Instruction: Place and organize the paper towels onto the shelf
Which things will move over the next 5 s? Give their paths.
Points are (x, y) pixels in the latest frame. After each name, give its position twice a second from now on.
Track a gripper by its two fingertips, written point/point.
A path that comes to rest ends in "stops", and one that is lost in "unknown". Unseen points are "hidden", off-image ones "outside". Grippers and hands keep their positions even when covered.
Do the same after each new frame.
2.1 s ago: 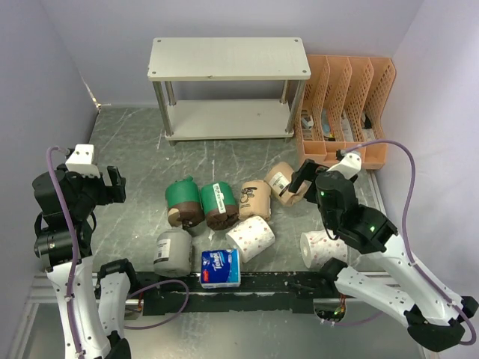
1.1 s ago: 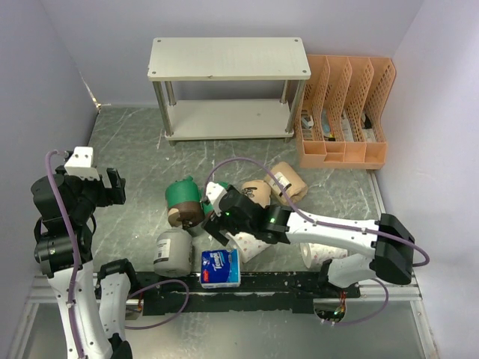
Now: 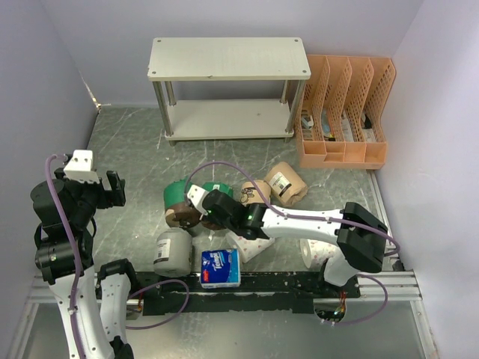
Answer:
green and brown wrapped roll: (218, 205) (215, 205) (216, 180) (233, 168) (233, 169) (241, 170) (247, 171) (247, 171) (247, 171) (247, 169) (252, 157)
robot's right gripper: (216, 211)/(216, 210) (220, 194)/(221, 193) (226, 168)/(226, 168) (239, 155)/(240, 155) (238, 156)/(238, 156) (244, 151)/(250, 153) (240, 138)/(260, 143) (256, 156)/(280, 161) (249, 159)/(272, 164) (255, 162)/(256, 163) (269, 148)/(271, 149)

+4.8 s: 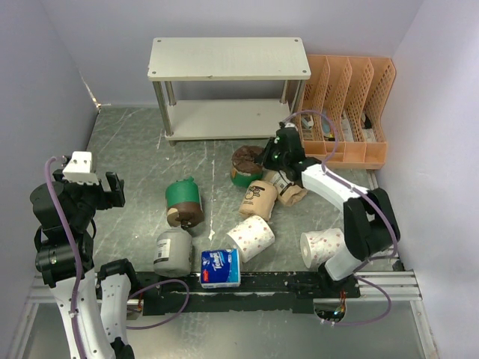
green and brown wrapped roll: (247, 166) (263, 137) (264, 107) stops
green and brown wrapped roll: (184, 203) (184, 203) (184, 203) (184, 203) (184, 203) (184, 203) (184, 203) (184, 203) (177, 201) (177, 199) (172, 171)
robot's right gripper: (259, 159)/(260, 160) (279, 135)/(280, 137) (273, 105)/(275, 107) (276, 111)/(278, 112) (273, 102)/(290, 118) (233, 141)/(254, 146) (194, 202)/(206, 181) (183, 220)/(194, 198) (179, 210)/(188, 194) (185, 201)/(186, 200) (182, 177)/(183, 176)

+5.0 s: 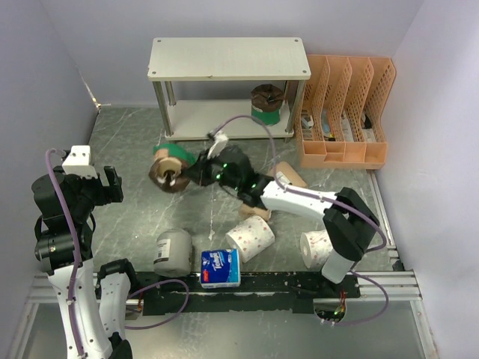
green and brown wrapped roll: (171, 168) (204, 129) (234, 103) (239, 106) stops
tan paper-wrapped roll: (258, 200) (258, 200) (258, 200) (258, 200) (258, 200) (258, 200) (258, 200) (255, 197) (248, 188) (221, 158) (194, 100)
robot's right gripper: (184, 172)/(185, 171) (213, 137)/(213, 138) (238, 109)/(238, 110) (244, 100)/(247, 121) (231, 129)/(258, 131) (242, 188)/(269, 177) (251, 216)/(273, 202) (255, 209)/(262, 204) (252, 200)/(253, 200) (223, 170)/(225, 170) (195, 106)/(195, 107)

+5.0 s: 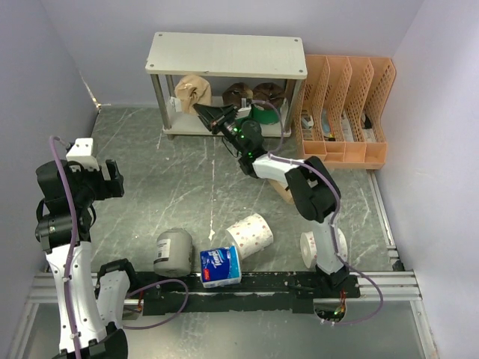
tan paper-wrapped roll: (192, 95) (211, 117) (211, 111) (209, 107) stops
tan paper-wrapped roll: (290, 182) (290, 182) (290, 182) (290, 182) (290, 182) (290, 182) (289, 182) (289, 181) (281, 173) (243, 148) (211, 146)
robot's right gripper: (195, 106)/(195, 107) (210, 124)/(210, 125) (210, 112)/(209, 114) (208, 114)/(217, 129) (256, 164)/(283, 174) (292, 185)/(313, 203) (294, 184)/(311, 203) (293, 176)/(305, 190) (294, 175)/(295, 176) (245, 140)/(246, 140) (200, 142)/(201, 140)

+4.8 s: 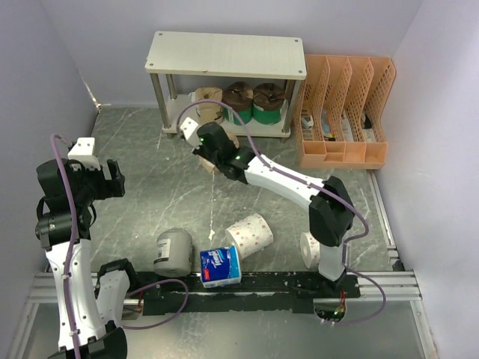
tan paper-wrapped roll: (219, 153) (196, 133) (187, 113) (187, 107) (183, 105) stops
robot's left gripper: (95, 177)/(123, 177) (93, 177)/(122, 177) (91, 177)/(121, 177) (89, 178)/(119, 177) (90, 178)/(120, 177) (96, 176)/(125, 178) (118, 168)/(140, 179) (168, 210)/(175, 227) (175, 221)/(178, 235) (174, 231)/(176, 245) (177, 238)/(177, 238)
robot's right gripper: (212, 146)/(213, 145) (183, 141)/(183, 139) (181, 122)/(181, 121) (181, 114)/(181, 113) (178, 119)/(185, 98) (167, 158)/(183, 136) (198, 180)/(222, 156) (233, 173)/(258, 159) (230, 179)/(256, 168) (227, 182)/(253, 170) (229, 183)/(255, 171)

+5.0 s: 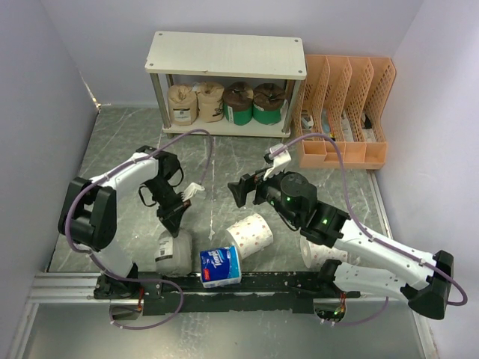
grey wrapped roll: (174, 253) (175, 207) hidden (140, 79) (160, 39) (167, 37) (168, 35) stops
robot's left gripper: (177, 236)/(177, 236) (177, 195)/(177, 195) (155, 134)/(155, 134) (156, 85)/(156, 85) (172, 45)/(172, 45) (178, 38)/(181, 42) (169, 16)/(189, 42) (176, 90)/(198, 121) (201, 189)/(211, 212) (215, 206)/(208, 232) (201, 236)/(184, 261)
robot's right gripper: (229, 183)/(255, 171) (234, 179)/(261, 168) (236, 177)/(263, 166) (237, 174)/(264, 164) (238, 174)/(265, 164) (244, 172)/(272, 162) (253, 173)/(281, 165) (274, 172)/(303, 171) (283, 162)/(311, 167) (288, 163)/(315, 169) (284, 166)/(312, 171)

